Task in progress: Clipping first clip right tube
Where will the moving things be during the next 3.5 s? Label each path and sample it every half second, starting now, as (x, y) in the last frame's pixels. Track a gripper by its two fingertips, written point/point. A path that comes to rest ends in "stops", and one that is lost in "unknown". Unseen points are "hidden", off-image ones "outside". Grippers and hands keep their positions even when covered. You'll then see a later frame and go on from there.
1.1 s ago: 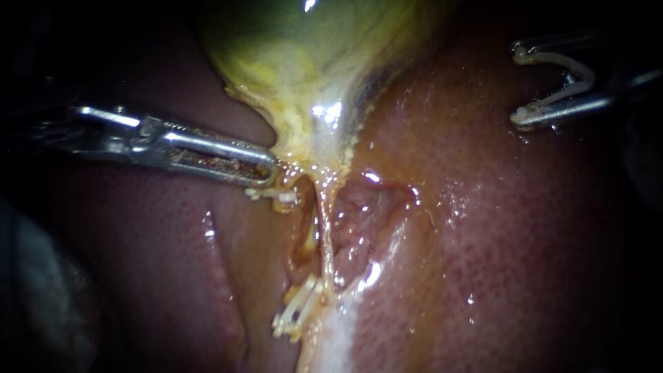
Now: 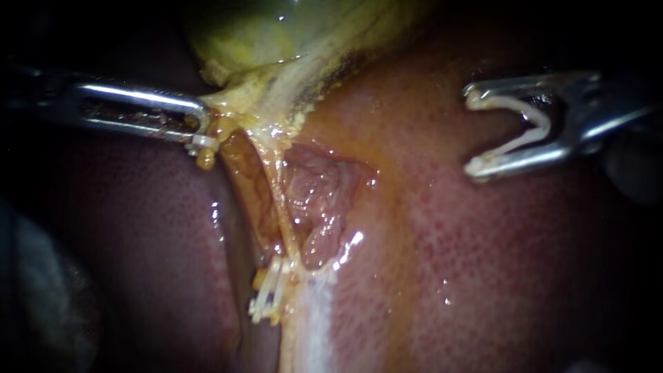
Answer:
white surgical clip: (510, 128) (393, 231) (339, 236) (322, 249) (294, 276) (272, 295) (274, 284) (276, 276)
thin tissue tube: (285, 212) (285, 213) (286, 214) (283, 216) (278, 220) (275, 223) (279, 222) (282, 221)
right gripper: (467, 95)/(468, 171) (352, 201)/(351, 274) (306, 207)/(295, 271) (288, 222)/(279, 282) (259, 250)/(253, 311) (235, 272)/(233, 330) (235, 272)/(234, 305) (234, 271)/(234, 285)

